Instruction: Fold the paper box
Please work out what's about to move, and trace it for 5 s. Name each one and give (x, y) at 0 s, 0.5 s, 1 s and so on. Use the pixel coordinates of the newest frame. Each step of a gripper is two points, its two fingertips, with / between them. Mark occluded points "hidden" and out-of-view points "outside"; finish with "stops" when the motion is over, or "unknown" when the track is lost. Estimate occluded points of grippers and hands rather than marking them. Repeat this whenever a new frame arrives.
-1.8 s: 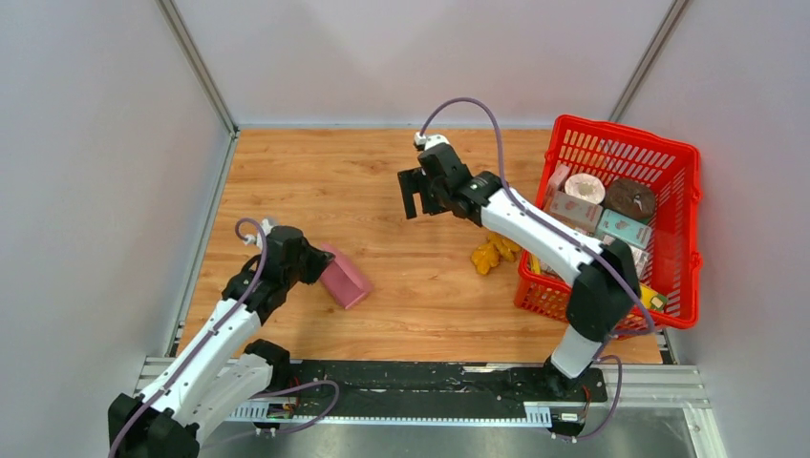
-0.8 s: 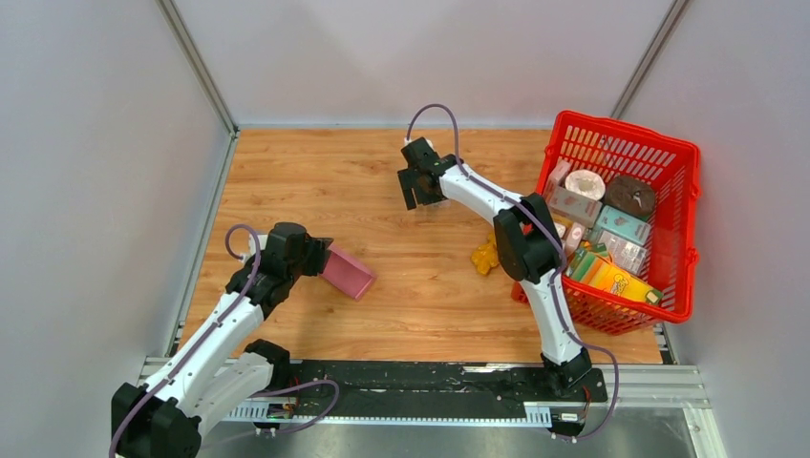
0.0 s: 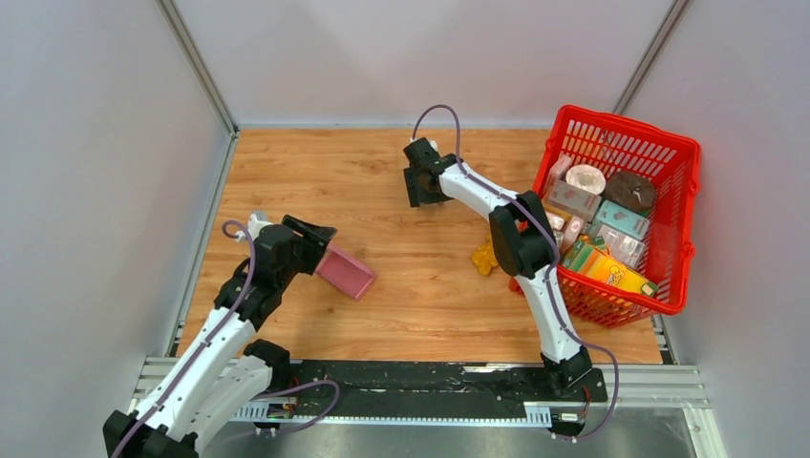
pink paper box: (346, 272) (346, 272) (346, 272) (346, 272) (346, 272) (349, 269) (352, 265) (352, 264) (352, 264) (354, 260) (364, 261)
small clear plastic bag: (435, 204) (432, 204) hidden hidden hidden hidden hidden (342, 269) (342, 269) (344, 268) (352, 268)
robot's left gripper: (324, 246)/(332, 228) (301, 242)/(314, 232) (282, 246)/(297, 238) (236, 256)/(252, 249) (215, 275)/(231, 267) (231, 275)/(247, 268) (263, 267)/(280, 262) (298, 277)/(317, 272) (304, 259)/(325, 257) (314, 246)/(335, 246) (321, 239)/(344, 241)
robot's right gripper: (422, 204)/(444, 199) (430, 200)/(438, 198) (430, 220)/(433, 219) (355, 287)/(358, 284) (327, 278)/(331, 274) (344, 289)/(351, 280) (358, 297)/(360, 295) (399, 278)/(410, 270) (375, 265)/(387, 253) (376, 246)/(378, 244) (388, 245)/(388, 244)

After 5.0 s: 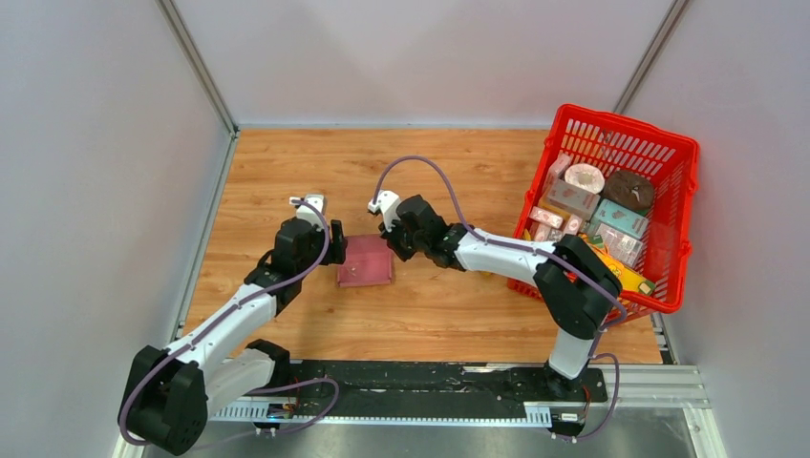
pink paper box: (365, 261) (369, 261) (375, 252) (376, 254) (376, 258) (375, 241) (374, 243) (382, 254) (382, 259) stops
small clear plastic bag: (353, 268) (357, 271) (363, 262) hidden hidden hidden hidden (371, 266) hidden hidden hidden
robot's left gripper: (322, 239)/(345, 241) (338, 245)/(344, 246) (346, 237)/(346, 237) (352, 232)/(352, 232) (354, 247)/(354, 247) (346, 250)/(346, 250) (345, 250)/(345, 250) (351, 250)/(351, 250) (355, 246)/(355, 246) (355, 253)/(355, 253) (352, 256)/(352, 256)
robot's right gripper: (389, 244)/(389, 244) (393, 244)/(393, 244) (398, 234)/(398, 234) (403, 235)/(403, 235) (404, 250)/(405, 250) (404, 263)/(431, 258) (408, 226)/(428, 225) (412, 240)/(420, 238) (405, 263)/(410, 262) (406, 263)/(411, 263) (416, 257)/(423, 254)

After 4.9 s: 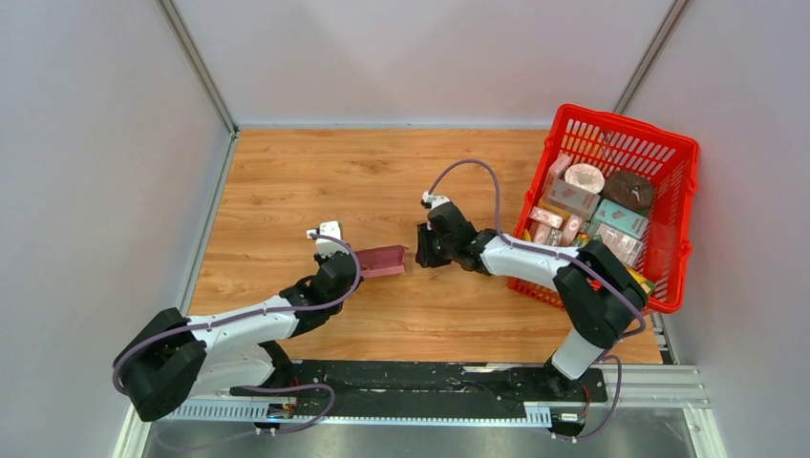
robot's left gripper: (352, 256)/(352, 256) (352, 257)/(352, 257) (352, 257)/(352, 257) (352, 257)/(352, 257) (353, 257)/(353, 257) (354, 258)/(354, 258) (355, 257)/(355, 257) (359, 258)/(359, 258) (364, 259)/(364, 259) stops
robot's right gripper: (416, 259)/(423, 258) (401, 256)/(411, 248) (400, 253)/(406, 249) (400, 253)/(400, 253) (401, 251)/(401, 251) (401, 253)/(401, 253) (400, 254)/(400, 254) (401, 268)/(401, 268) (404, 269)/(413, 267) (409, 263)/(419, 256) (413, 260)/(414, 260)

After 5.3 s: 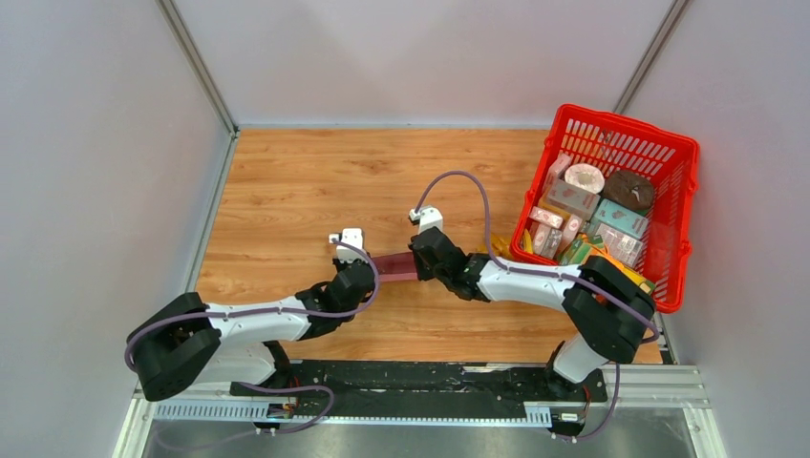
pink paper box: (395, 267) (399, 266) (399, 266) (397, 273) (400, 278) (400, 280) (400, 282) (400, 283) (403, 283) stops
robot's left gripper: (371, 262)/(371, 262) (375, 274)/(375, 274) (375, 280)/(375, 280) (360, 293)/(370, 294) (372, 278)/(376, 278) (383, 290)/(384, 290) (371, 270)/(382, 271) (368, 268)/(383, 268) (373, 273)/(387, 273) (366, 281)/(383, 279) (379, 286)/(394, 281)
robot's right gripper: (415, 262)/(416, 261) (425, 283)/(441, 280) (408, 265)/(412, 264) (405, 273)/(408, 272) (407, 279)/(411, 278) (420, 272)/(433, 269) (421, 278)/(437, 275) (420, 283)/(427, 281) (426, 281)/(428, 281) (429, 280)/(431, 280) (432, 276)/(434, 276)

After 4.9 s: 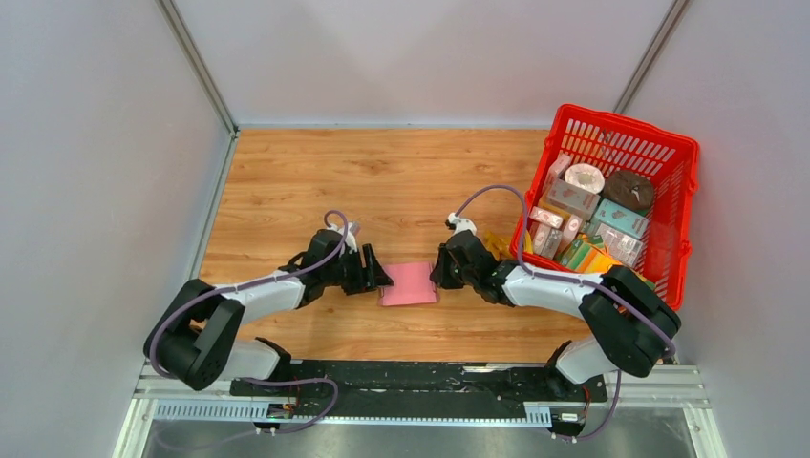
pink paper box: (409, 283) (405, 281) (400, 278) (396, 276) (398, 278) (401, 281) (400, 286) (394, 287) (384, 288) (392, 292) (399, 296)
robot's left gripper: (376, 286)/(392, 282) (390, 280)/(398, 276) (378, 270)/(384, 268) (359, 280)/(378, 275) (356, 272)/(374, 267) (361, 278)/(380, 271) (374, 272)/(393, 265) (379, 274)/(386, 272) (368, 280)/(374, 276) (374, 294)/(377, 287) (374, 293)/(375, 285)
robot's right gripper: (432, 277)/(434, 277) (436, 271)/(438, 271) (423, 273)/(424, 273) (415, 277)/(416, 277) (416, 283)/(418, 283) (417, 284)/(419, 284) (417, 285)/(418, 285) (420, 286)/(426, 285) (392, 320)/(414, 293) (382, 317)/(397, 290) (393, 305)/(400, 294)

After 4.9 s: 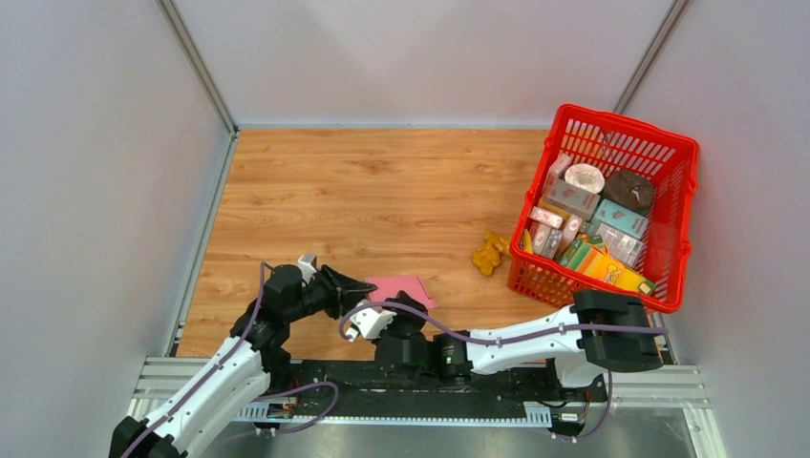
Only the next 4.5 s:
pink paper box: (400, 295) (411, 293) (418, 292) (412, 298) (411, 298) (410, 299) (409, 299) (409, 301) (409, 301) (409, 294)
robot's left gripper: (374, 294)/(375, 286) (367, 296)/(373, 279) (353, 281)/(363, 279) (369, 282)/(375, 282) (372, 268)/(383, 269) (386, 263)/(392, 265) (390, 268)/(394, 269) (392, 270)/(392, 270) stops
robot's right gripper: (392, 306)/(401, 293) (398, 302)/(403, 292) (410, 296)/(416, 290) (404, 298)/(410, 292) stops

